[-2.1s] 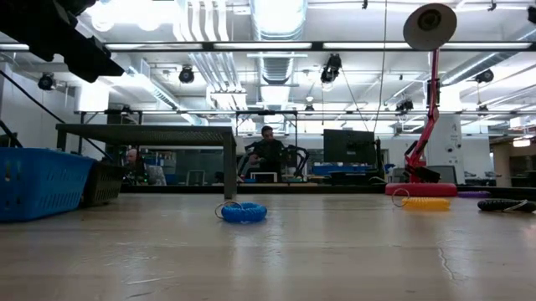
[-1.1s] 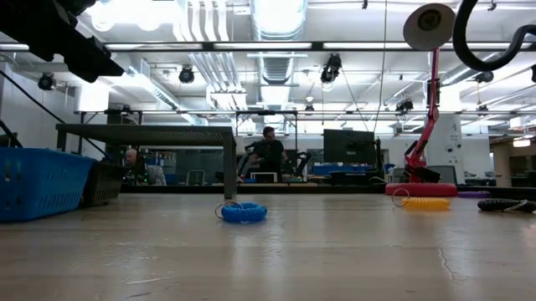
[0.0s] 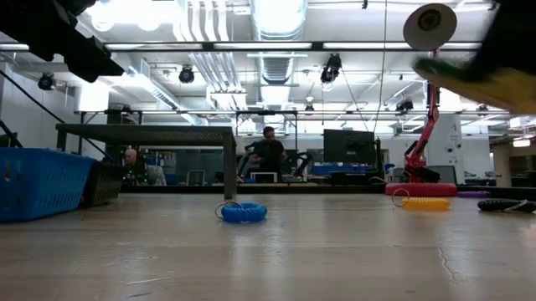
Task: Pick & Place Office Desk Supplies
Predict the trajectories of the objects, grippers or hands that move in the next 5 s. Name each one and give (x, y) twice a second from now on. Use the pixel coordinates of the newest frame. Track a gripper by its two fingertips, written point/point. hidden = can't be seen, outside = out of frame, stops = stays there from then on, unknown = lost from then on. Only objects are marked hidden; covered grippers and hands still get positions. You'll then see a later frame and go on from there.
yellow and green crayon box: (489, 87) (356, 26) (264, 5) (218, 21) (152, 44) (76, 60) (52, 71) (42, 76) (41, 54) (56, 35) (121, 73)
robot's right gripper: (466, 82)/(478, 99) (336, 8)/(348, 20) outside/(259, 2) outside/(216, 14) (142, 50)/(153, 60) (60, 50)/(75, 63) (32, 63)/(50, 75) (32, 80)/(50, 91) (29, 57)/(46, 70) (38, 2)/(53, 19) (121, 61)/(129, 72)

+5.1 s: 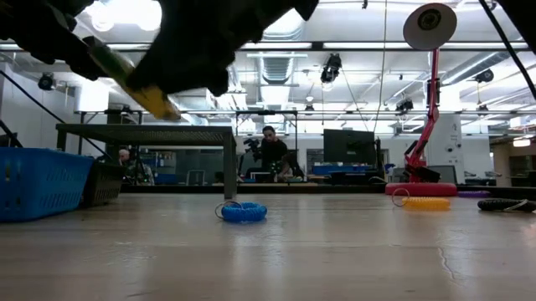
yellow and green crayon box: (134, 81) (174, 159) (184, 179) (186, 196) (178, 203) (173, 206) stops
robot's left gripper: (123, 75)/(104, 64) (123, 76)/(103, 65) (123, 76)/(103, 65) (123, 76)/(103, 65) (123, 76)/(103, 65) (123, 76)/(103, 65) (123, 76)/(103, 65) (123, 76)/(103, 65) (123, 76)/(103, 65) (124, 76)/(104, 65) (141, 20)/outside
robot's right gripper: (133, 83)/(140, 93) (171, 158)/(178, 163) (171, 170)/(183, 178) (172, 196)/(191, 205) (162, 188)/(195, 206) (169, 61)/(192, 79) (291, 35)/(295, 57) (370, 33)/(370, 55) stops

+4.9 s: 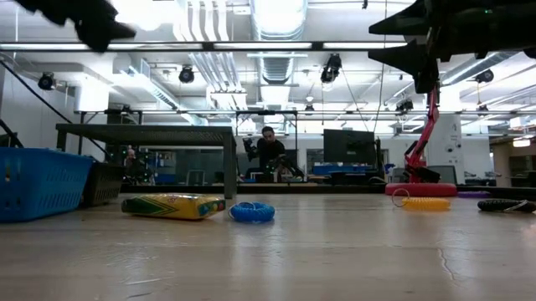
yellow and green crayon box: (173, 206) (173, 206) (173, 206) (173, 206) (173, 206) (172, 205) (166, 172) (157, 123) hidden hidden hidden
robot's left gripper: (135, 35)/(118, 14) (167, 47)/(152, 37) (182, 113)/(157, 106) (187, 172)/(161, 174) (174, 203)/(148, 210) (168, 213)/(150, 218) (172, 197)/(158, 199) (110, 117)/(106, 108) outside outside outside

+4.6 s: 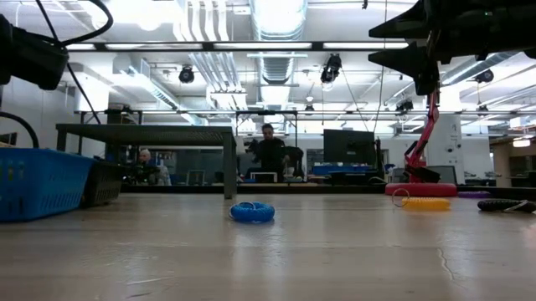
robot's left gripper: outside outside outside (70, 86)/(83, 53) (159, 69)/(181, 36) (220, 112)/(255, 89) (224, 176)/(253, 167) (238, 199)/(265, 192) (227, 219)/(252, 214) (233, 219)/(243, 217) (236, 220)/(243, 218)

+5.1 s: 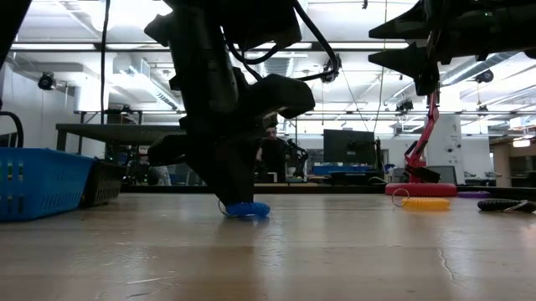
blue coil keychain: (247, 209) (229, 154) (175, 50) hidden hidden hidden hidden hidden hidden hidden hidden
robot's left gripper: (236, 219)/(243, 218) (224, 161)/(230, 159) (170, 69)/(176, 65) outside outside outside outside outside outside outside outside

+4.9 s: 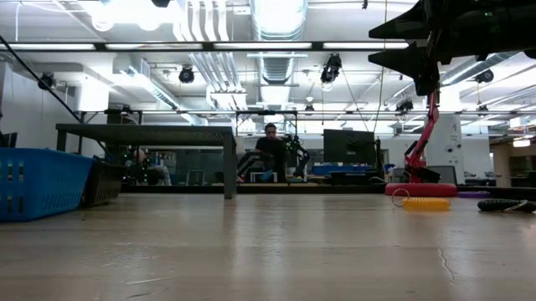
robot's left gripper: outside outside outside (159, 1)/outside (158, 21)/(157, 2) (157, 29)/(156, 10) (145, 62)/(145, 47) (139, 73)/(139, 60) stops
robot's right gripper: (367, 37)/(367, 59) (367, 37)/(367, 59) (367, 37)/(367, 59) (367, 36)/(367, 58) (367, 35)/(367, 57) (363, 17)/(364, 40) (375, 20)/(387, 34) (375, 20)/(388, 30) (392, 79)/(410, 83) (445, 137)/(466, 132) (447, 165)/(466, 162)

